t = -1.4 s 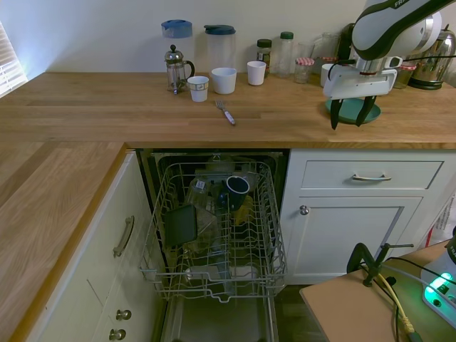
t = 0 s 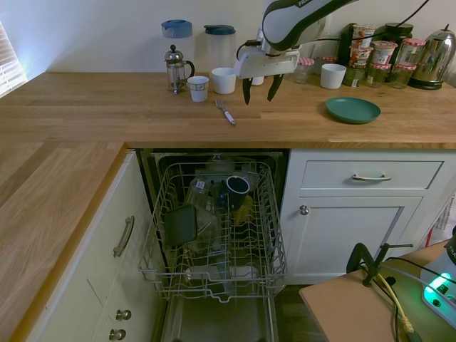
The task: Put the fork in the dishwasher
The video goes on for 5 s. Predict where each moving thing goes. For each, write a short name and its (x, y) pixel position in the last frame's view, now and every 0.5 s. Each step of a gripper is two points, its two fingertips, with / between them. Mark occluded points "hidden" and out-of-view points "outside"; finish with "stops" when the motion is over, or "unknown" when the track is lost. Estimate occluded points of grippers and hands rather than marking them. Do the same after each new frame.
white-handled fork: (226, 113) (226, 113) (226, 113) (226, 113) (226, 113) (226, 113) (225, 112) (224, 109) (228, 105) (235, 112) (241, 120)
black two-finger robot gripper: (247, 105)/(269, 101) (226, 107)/(248, 103) (214, 110)/(236, 107) (213, 113)/(233, 111) (216, 115)/(232, 113) (219, 116)/(232, 115) (222, 116)/(228, 115) (223, 112)/(227, 111) (226, 108)/(231, 107) (233, 113)/(238, 113) (239, 122)/(244, 121)

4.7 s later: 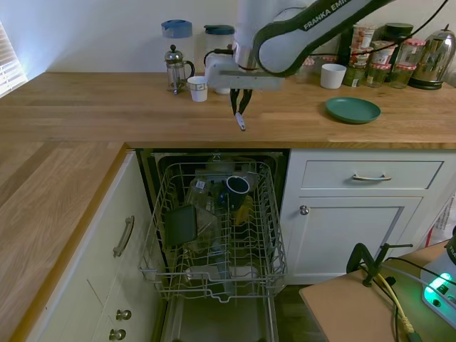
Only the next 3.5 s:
white-handled fork: (237, 114) (242, 126) (244, 172) (246, 206) (247, 229) (245, 234) (243, 239) (238, 248)
black two-finger robot gripper: (235, 115)/(240, 115) (240, 127)/(245, 127) (241, 172)/(247, 172) (243, 206)/(250, 206) (244, 229)/(251, 228) (241, 234)/(250, 234) (239, 240)/(249, 239) (236, 229)/(257, 228)

